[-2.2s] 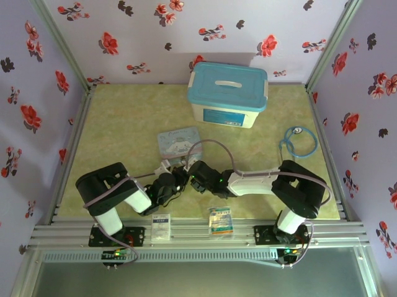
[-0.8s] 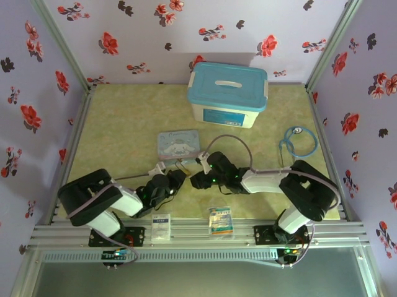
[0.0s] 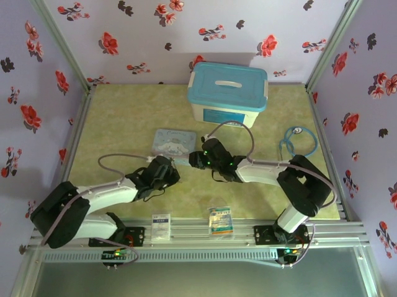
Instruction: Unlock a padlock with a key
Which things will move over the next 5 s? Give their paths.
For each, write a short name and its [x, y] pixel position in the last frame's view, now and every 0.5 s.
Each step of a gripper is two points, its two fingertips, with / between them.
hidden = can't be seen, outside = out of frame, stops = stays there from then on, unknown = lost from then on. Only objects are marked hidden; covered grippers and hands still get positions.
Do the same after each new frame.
robot's left gripper: [176, 173]/[178, 172] [173, 172]/[176, 172] [174, 175]/[179, 176] [175, 176]/[182, 177] [181, 172]/[188, 173] [153, 151]/[174, 147] [141, 150]/[161, 145] [142, 153]/[162, 147] [142, 153]/[162, 147] [139, 143]/[159, 138] [149, 141]/[162, 139]
robot's right gripper: [192, 157]/[201, 156] [190, 155]/[199, 155] [191, 155]/[199, 155] [194, 158]/[203, 158] [200, 164]/[209, 164] [184, 170]/[196, 167] [177, 177]/[188, 173] [174, 177]/[185, 173] [176, 175]/[185, 172] [180, 175]/[186, 173] [183, 176]/[188, 175]

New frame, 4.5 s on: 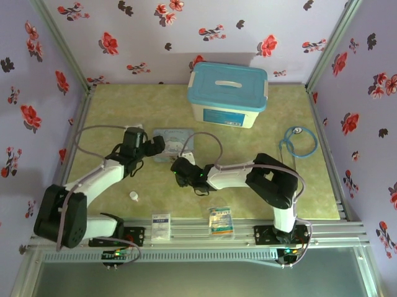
light blue cartoon tin box: [173, 145] [175, 145] [176, 143] [178, 141] [179, 139] [181, 138] [183, 137] stops
brass padlock: [176, 165] [179, 164] [178, 163] [177, 161] [179, 160] [180, 160] [182, 157] [192, 153] [202, 149] [213, 145] hidden
robot's left gripper: [141, 143]/[160, 138] [150, 141]/[162, 139] [152, 138]/[164, 137] [153, 130]/[169, 128] [157, 130]/[168, 128] [159, 129]/[168, 128] [159, 128]/[168, 128] [160, 128]/[168, 128] [160, 127]/[168, 128] [157, 128]/[167, 128] [159, 120]/[169, 118]
robot's right gripper: [181, 175]/[187, 173] [183, 176]/[188, 175] [177, 171]/[181, 172] [175, 169]/[179, 171] [179, 168]/[182, 170] [179, 165]/[182, 168] [180, 160]/[182, 163] [187, 152]/[189, 156] [196, 149]/[197, 152] [213, 145]/[215, 148] [222, 164]/[226, 165]

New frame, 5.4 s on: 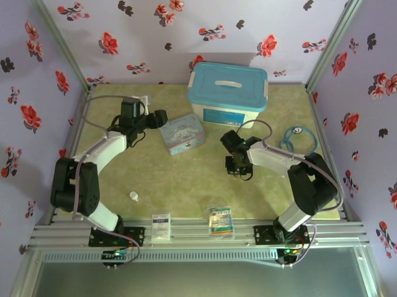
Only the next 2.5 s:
robot's left gripper: [152, 114]/[165, 112] [140, 120]/[154, 118] [137, 129]/[153, 127] [99, 141]/[121, 133] [102, 144]/[124, 139] [104, 138]/[126, 134]
robot's right gripper: [234, 172]/[238, 172] [240, 174]/[244, 173] [240, 175]/[250, 174] [250, 144]/[273, 146] [272, 147]/[294, 152] [271, 138]/[292, 143]

